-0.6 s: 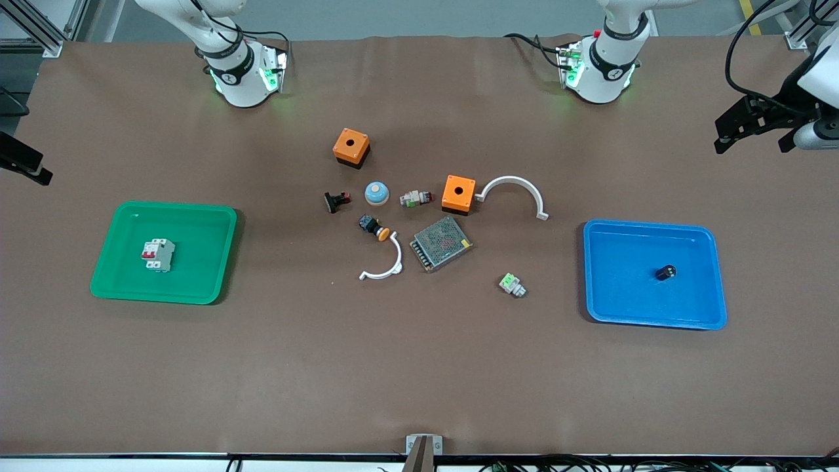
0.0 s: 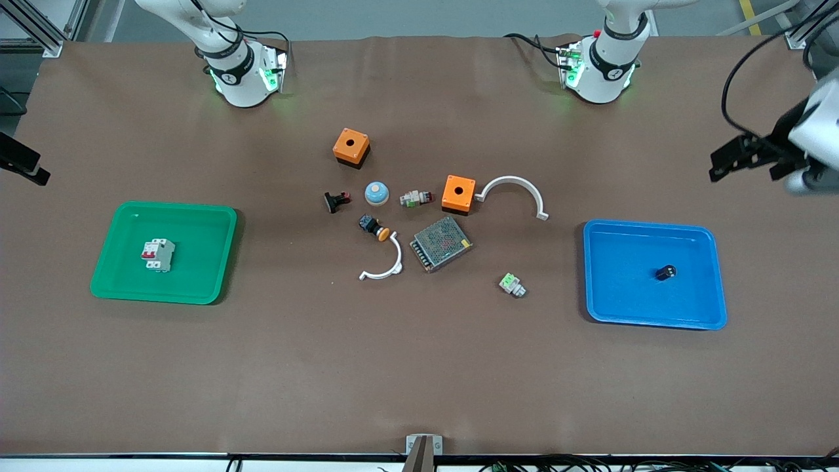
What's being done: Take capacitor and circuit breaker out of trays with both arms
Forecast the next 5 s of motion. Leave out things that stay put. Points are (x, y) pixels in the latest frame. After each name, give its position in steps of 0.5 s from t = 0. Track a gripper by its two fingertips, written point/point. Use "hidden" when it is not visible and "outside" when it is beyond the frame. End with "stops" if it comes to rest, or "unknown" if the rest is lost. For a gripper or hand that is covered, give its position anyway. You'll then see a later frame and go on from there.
white circuit breaker with red switches: (159, 254) (159, 254) (159, 254) (159, 254) (159, 254) (159, 254) (159, 255) (161, 257) (210, 267) (289, 264) (326, 269)
small black capacitor: (666, 273) (666, 273) (666, 273) (666, 273) (666, 273) (666, 273) (658, 272) (617, 269) (558, 257) (528, 249) (523, 246)
robot's left gripper: (712, 180)/(767, 178) (698, 237)/(744, 233) (694, 258)/(736, 252) (666, 270)/(702, 265) (659, 277)/(691, 271) (657, 275)/(678, 272) (660, 279)/(672, 278) (629, 279)/(642, 277) (557, 262)/(569, 258) (525, 249)/(537, 244) (520, 250)/(533, 244)
robot's right gripper: outside/(45, 180) (2, 220)/(51, 230) (85, 274)/(122, 280) (128, 259)/(162, 258) (122, 249)/(155, 246) (132, 253)/(162, 250) (145, 252)/(162, 250) (148, 250)/(161, 249) (201, 264)/(216, 264) (284, 255)/(299, 255) (324, 264)/(338, 266)

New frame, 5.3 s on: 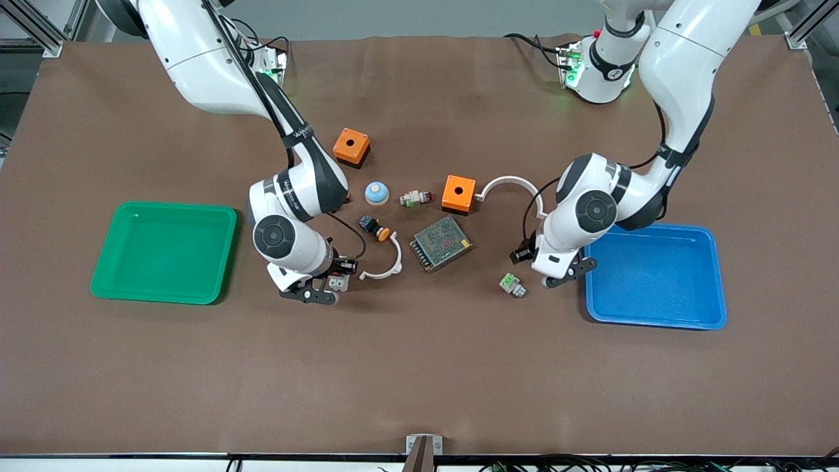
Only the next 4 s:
robot's left gripper: (517, 258)/(537, 249) (567, 298)/(597, 277) (673, 310)/(711, 291) (713, 255)/(762, 238) (755, 174)/(811, 160) (754, 155)/(813, 146) (720, 146)/(776, 144) (695, 146)/(751, 146) (699, 148)/(756, 148)
robot's right gripper: (332, 269)/(346, 271) (334, 269)/(348, 271) (332, 269)/(348, 271) (297, 266)/(334, 272) (194, 235)/(238, 236) (90, 197)/(139, 195) (48, 178)/(101, 175) (15, 176)/(75, 170) outside/(58, 172)

